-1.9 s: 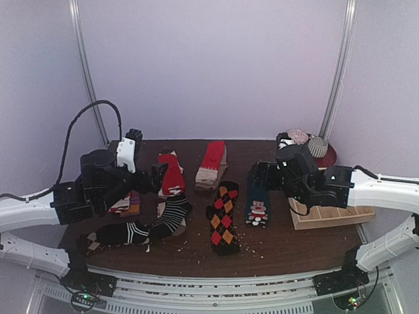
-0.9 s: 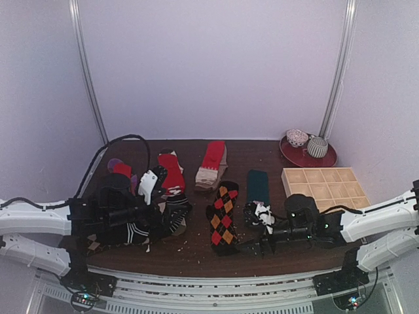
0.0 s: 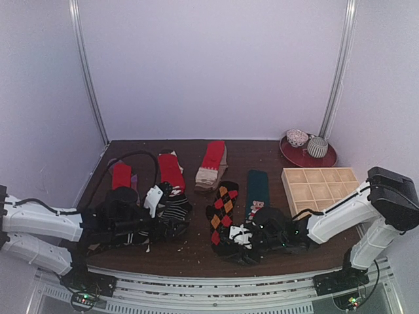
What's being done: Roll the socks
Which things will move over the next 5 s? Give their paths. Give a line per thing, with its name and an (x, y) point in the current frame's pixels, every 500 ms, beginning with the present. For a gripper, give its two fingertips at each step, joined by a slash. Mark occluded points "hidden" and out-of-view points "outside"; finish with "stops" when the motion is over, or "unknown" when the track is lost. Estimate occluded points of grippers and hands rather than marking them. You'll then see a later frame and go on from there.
robot's left gripper: (171, 205)/(188, 223) (172, 208)/(188, 226) (186, 221)/(194, 238) (203, 224)/(210, 244) (210, 234)/(214, 247) (212, 236)/(215, 248) (216, 242)/(216, 242) (215, 243)/(215, 243) (215, 243)/(215, 243) (215, 243)/(215, 243) (192, 230)/(199, 241)
robot's right gripper: (226, 260)/(228, 240) (225, 251)/(226, 243) (220, 247)/(221, 245) (219, 247)/(221, 246) (220, 248)/(222, 246) (220, 247)/(221, 246) (218, 248)/(222, 244) (234, 243)/(239, 228) (223, 248)/(227, 233) (221, 243)/(222, 240) (222, 241)/(223, 241)

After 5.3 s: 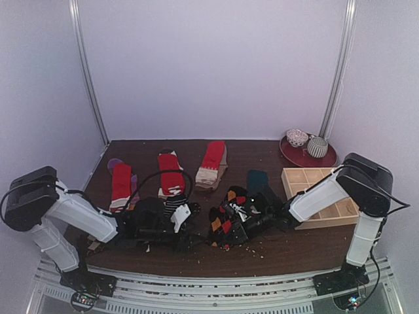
robot's left gripper: (199, 226)/(205, 239) (215, 231)/(219, 244) (218, 239)/(218, 240) (219, 239)/(219, 240) (218, 240)/(218, 240) (218, 240)/(218, 240) (218, 240)/(218, 240) (214, 239)/(216, 242) (197, 229)/(203, 241) (215, 227)/(218, 238) (216, 236)/(217, 241)
robot's right gripper: (222, 242)/(223, 242) (222, 242)/(223, 242) (222, 242)/(223, 242) (231, 234)/(237, 226) (231, 249)/(234, 235) (225, 244)/(227, 231) (224, 245)/(225, 234) (224, 241)/(225, 237) (221, 239)/(222, 237) (224, 241)/(225, 240) (224, 241)/(225, 240)

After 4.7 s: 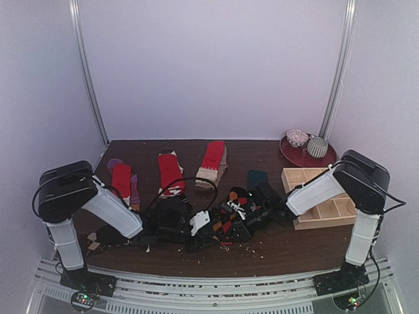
robot's left gripper: (216, 233)/(218, 242) (218, 238)/(218, 238) (214, 240)/(214, 240) (214, 241)/(214, 241) (214, 241)/(214, 241) (201, 230)/(207, 240) (209, 223)/(212, 237) (215, 236)/(216, 240) (216, 237)/(216, 238) (210, 239)/(210, 239) (209, 240)/(209, 241)
robot's right gripper: (224, 241)/(225, 240) (224, 242)/(226, 240) (234, 245)/(239, 231) (224, 250)/(227, 233) (221, 242)/(223, 234) (222, 240)/(223, 238) (222, 242)/(222, 242) (223, 243)/(223, 243) (232, 243)/(237, 236) (226, 251)/(230, 234) (219, 248)/(222, 233)

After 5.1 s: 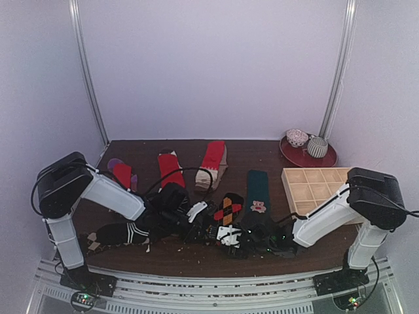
robot's left gripper: (209, 240)/(209, 241) (200, 234)/(206, 242) (203, 223)/(208, 237) (210, 233)/(212, 243) (213, 239)/(213, 241) (213, 236)/(214, 237) (213, 237)/(213, 238) (213, 237)/(213, 238) (194, 228)/(203, 241) (199, 217)/(206, 236) (209, 226)/(213, 245)
robot's right gripper: (219, 246)/(222, 232) (216, 240)/(217, 237) (217, 244)/(218, 243) (219, 244)/(220, 243) (220, 244)/(222, 243) (232, 248)/(237, 234) (223, 251)/(226, 233) (220, 244)/(223, 231) (218, 240)/(220, 237) (223, 240)/(224, 238) (222, 241)/(224, 239)

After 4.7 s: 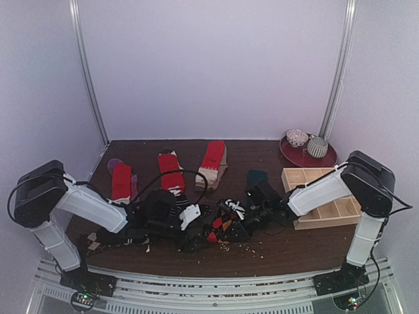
black argyle socks: (222, 225) (222, 225) (222, 225) (223, 224) (223, 225) (223, 225) (225, 227) (227, 226) (227, 225) (230, 225) (236, 224)
robot's left gripper: (204, 224)/(209, 243) (213, 229)/(216, 242) (214, 239)/(214, 240) (215, 241)/(216, 242) (217, 242)/(217, 243) (216, 241)/(217, 244) (202, 218)/(210, 238) (212, 223)/(217, 243) (218, 226)/(221, 239) (222, 235)/(222, 236) (226, 235)/(226, 237)
robot's right gripper: (223, 240)/(224, 239) (223, 241)/(224, 239) (223, 241)/(225, 239) (235, 241)/(241, 225) (225, 247)/(229, 229) (223, 240)/(225, 236) (224, 236)/(226, 233) (226, 236)/(227, 234) (226, 236)/(227, 235) (228, 235)/(232, 231) (241, 235)/(249, 220)

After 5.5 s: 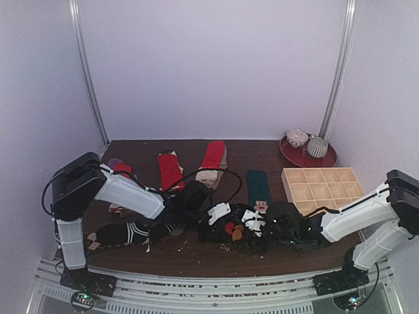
black argyle socks: (237, 224) (237, 224) (237, 224) (234, 227) (231, 230) (231, 232) (232, 231) (233, 230) (226, 230) (223, 230) (223, 229)
robot's left gripper: (226, 237)/(227, 238) (227, 237)/(227, 238) (227, 237)/(227, 238) (222, 231)/(226, 242) (215, 219)/(219, 238) (222, 231)/(223, 245) (223, 239)/(223, 240) (221, 240)/(221, 241) (218, 239)/(219, 240) stops
robot's right gripper: (235, 242)/(244, 223) (233, 244)/(241, 225) (231, 244)/(237, 229) (230, 240)/(233, 235) (226, 245)/(228, 243) (226, 245)/(228, 243) (227, 246)/(228, 243) (239, 222)/(248, 215) (236, 222)/(240, 219) (218, 213)/(223, 210) (221, 214)/(227, 210)

